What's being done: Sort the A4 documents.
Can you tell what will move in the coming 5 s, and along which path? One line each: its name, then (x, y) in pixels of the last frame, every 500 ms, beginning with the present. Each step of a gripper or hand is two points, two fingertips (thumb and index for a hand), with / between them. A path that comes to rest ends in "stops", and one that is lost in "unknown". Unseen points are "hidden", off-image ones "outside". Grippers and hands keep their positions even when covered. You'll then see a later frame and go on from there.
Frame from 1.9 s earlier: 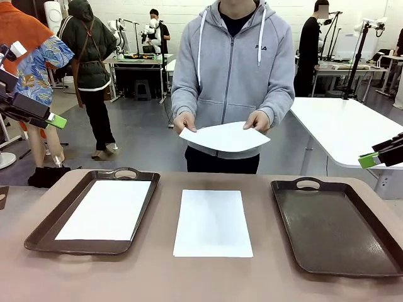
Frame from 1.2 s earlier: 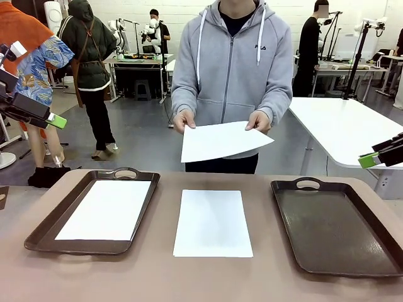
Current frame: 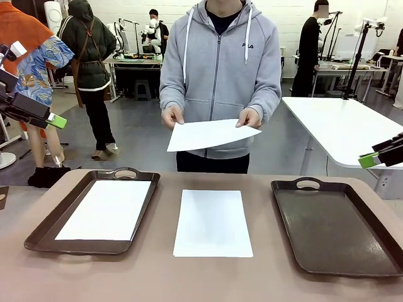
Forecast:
white paper sheet: (210, 135) (216, 133) (217, 131) (217, 130) (217, 128) (215, 126) (213, 124) (214, 123) stops
hand on the left: (183, 123)/(176, 128) (117, 156)/(106, 168) (115, 156)/(102, 169) (113, 157)/(99, 170) (111, 157)/(96, 171) (109, 157)/(94, 171) stops
hand on the right: (237, 126)/(247, 130) (242, 125)/(253, 128) (243, 124)/(253, 127) (244, 123)/(254, 126) (243, 122)/(254, 126) (241, 120)/(252, 125) (239, 119)/(249, 124) stops
robot's left gripper: (63, 124)/(48, 125) (63, 124)/(48, 125) (63, 124)/(48, 125) (63, 124)/(48, 125) (63, 124)/(48, 125) (67, 122)/(52, 125) (103, 109)/(86, 125) (143, 112)/(130, 136) (158, 104)/(152, 133) (176, 108)/(170, 137) (187, 101)/(182, 132)

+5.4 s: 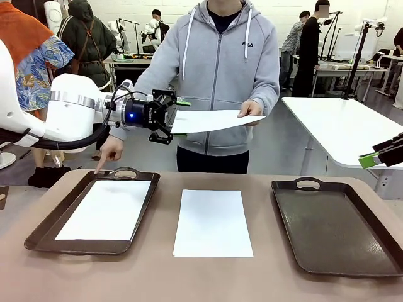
white paper sheet: (214, 121) (213, 120) (213, 117) (211, 125) (210, 130) (210, 130) (203, 139) (174, 155) (145, 166) (134, 176) (125, 186)
hand on the right: (238, 117)/(247, 122) (238, 117)/(247, 123) (237, 116)/(247, 123) (240, 115)/(246, 120) (242, 116)/(244, 121) (242, 117)/(244, 122) (242, 137)/(246, 143) (250, 169)/(254, 171) stops
robot's left gripper: (192, 109)/(190, 132) (197, 110)/(197, 120) (196, 114)/(196, 115) (193, 114)/(193, 115) (193, 114)/(193, 115) (193, 114)/(193, 115) (193, 116)/(193, 116) (169, 135)/(169, 135) (142, 144)/(142, 144) (133, 155)/(133, 155) (127, 166)/(127, 166)

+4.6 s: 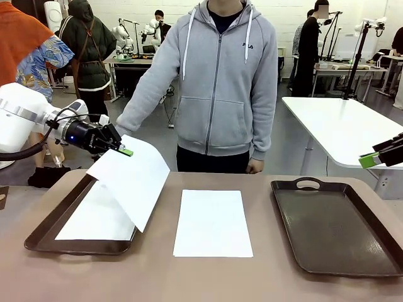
white paper sheet: (133, 177) (124, 187) (119, 193) (114, 197) (111, 200) (109, 202) (107, 204) (109, 203) stops
hand on the left: (114, 160)/(99, 176) (114, 159)/(99, 175) (115, 157)/(100, 172) (116, 157)/(101, 172) (116, 157)/(101, 172) (115, 157)/(101, 172) (115, 157)/(102, 172) (116, 157)/(102, 171) (116, 157)/(103, 171) (116, 157)/(103, 170) (120, 156)/(109, 165)
robot's left gripper: (130, 156)/(130, 157) (127, 168)/(127, 168) (113, 176)/(113, 176) (106, 180)/(106, 180) (98, 185)/(98, 185) (95, 185)/(95, 185) (99, 188)/(99, 188) (102, 189)/(102, 189) (104, 190)/(104, 190) (105, 194)/(103, 195) (108, 190)/(94, 195)

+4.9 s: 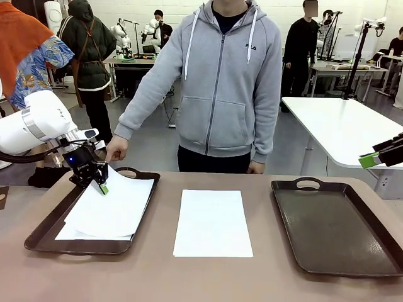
hand on the left: (116, 156)/(103, 169) (135, 154)/(130, 153) (174, 164)/(169, 162) (178, 168)/(173, 170) stops
robot's left gripper: (108, 192)/(96, 196) (106, 188)/(85, 194) (100, 180)/(77, 187) (102, 179)/(80, 187) (102, 179)/(79, 187) (102, 179)/(79, 187) (101, 162)/(78, 167) (76, 132)/(54, 134) (82, 124)/(67, 119) (85, 141)/(74, 137) (71, 141)/(65, 138)

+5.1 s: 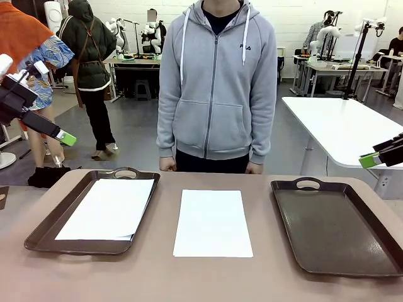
white paper sheet: (213, 223) (213, 223) (213, 223) (213, 223) (213, 223) (212, 220) (208, 206) (204, 172) (210, 149) (217, 146) (222, 143)
hand on the left: (174, 169)/(169, 171) (174, 169)/(169, 171) (174, 169)/(169, 171) (174, 169)/(169, 171) (180, 173)/(172, 176) (192, 186)/(173, 193) (186, 175)/(174, 179) (185, 153)/(177, 154) (189, 138)/(181, 139) (190, 137)/(185, 140) (187, 137)/(185, 141)
hand on the right: (246, 172)/(251, 174) (246, 172)/(251, 174) (245, 172)/(250, 174) (245, 172)/(250, 174) (244, 174)/(249, 179) (235, 183)/(242, 196) (235, 176)/(239, 191) (237, 152)/(236, 163) (239, 137)/(242, 140) (239, 135)/(244, 138) (259, 145)/(268, 149)

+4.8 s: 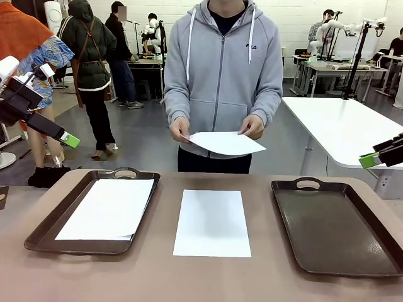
white paper sheet: (225, 143) (218, 143) (211, 144) (207, 145) (203, 147) (204, 148) (204, 147) (205, 146) (207, 147) stops
hand on the left: (189, 137)/(188, 142) (185, 138)/(180, 139) (183, 138)/(175, 137) (185, 138)/(177, 137) (183, 137)/(174, 137) (180, 138)/(172, 138) (180, 136)/(172, 137) (180, 135)/(172, 136) (182, 136)/(173, 136) stops
hand on the right: (239, 133)/(244, 135) (288, 162)/(304, 169) (320, 179)/(342, 191) (324, 181)/(345, 194) (322, 178)/(343, 190) (319, 175)/(341, 187) (318, 174)/(340, 186) (318, 174)/(340, 185) (319, 175)/(341, 186) stops
robot's right gripper: (375, 151)/(361, 162) (375, 151)/(361, 162) (375, 151)/(361, 162) (375, 151)/(361, 162) (375, 151)/(361, 162) (375, 151)/(361, 162) (348, 163)/(335, 167) (297, 163)/(291, 148) (262, 166)/(256, 144) (247, 161)/(240, 138) (235, 159)/(229, 135)

